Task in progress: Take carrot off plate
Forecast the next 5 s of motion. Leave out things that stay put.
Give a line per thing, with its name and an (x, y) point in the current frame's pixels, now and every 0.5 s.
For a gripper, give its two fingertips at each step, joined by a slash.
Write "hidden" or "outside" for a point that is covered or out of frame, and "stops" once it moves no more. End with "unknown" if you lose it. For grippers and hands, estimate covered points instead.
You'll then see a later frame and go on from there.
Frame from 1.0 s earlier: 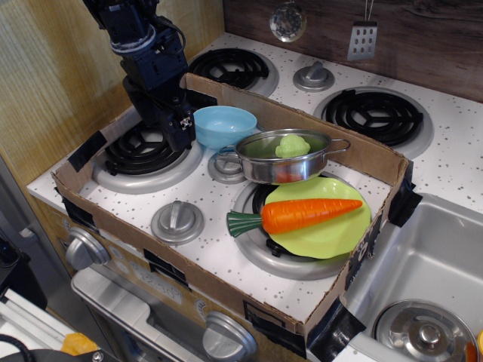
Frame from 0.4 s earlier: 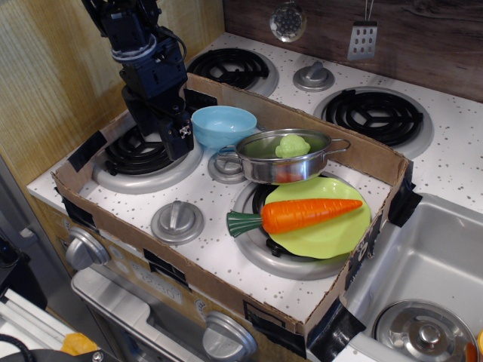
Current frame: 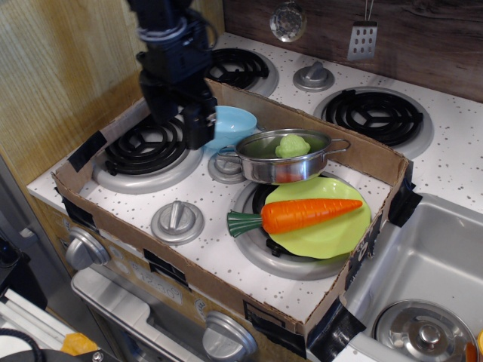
orange toy carrot: (294, 216) (294, 216) (294, 216) (302, 218) (297, 208) (277, 211) (271, 210) (234, 196) (192, 164) (179, 174) (192, 186)
black robot gripper: (161, 123)/(197, 149) (217, 141)/(263, 167) (241, 203)/(290, 239) (255, 214)/(295, 254) (253, 216)/(288, 252) (253, 214)/(279, 242) (252, 213)/(277, 240) (219, 197)/(236, 225) (180, 164)/(187, 190) (187, 169)/(173, 198) (214, 179)/(186, 207)

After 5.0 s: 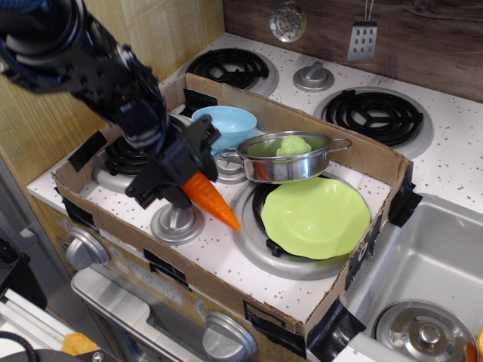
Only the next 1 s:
orange toy carrot: (192, 186) (199, 190) (213, 191)
black robot gripper: (214, 179)/(186, 207) (217, 180)/(189, 211) (219, 170)/(184, 218)

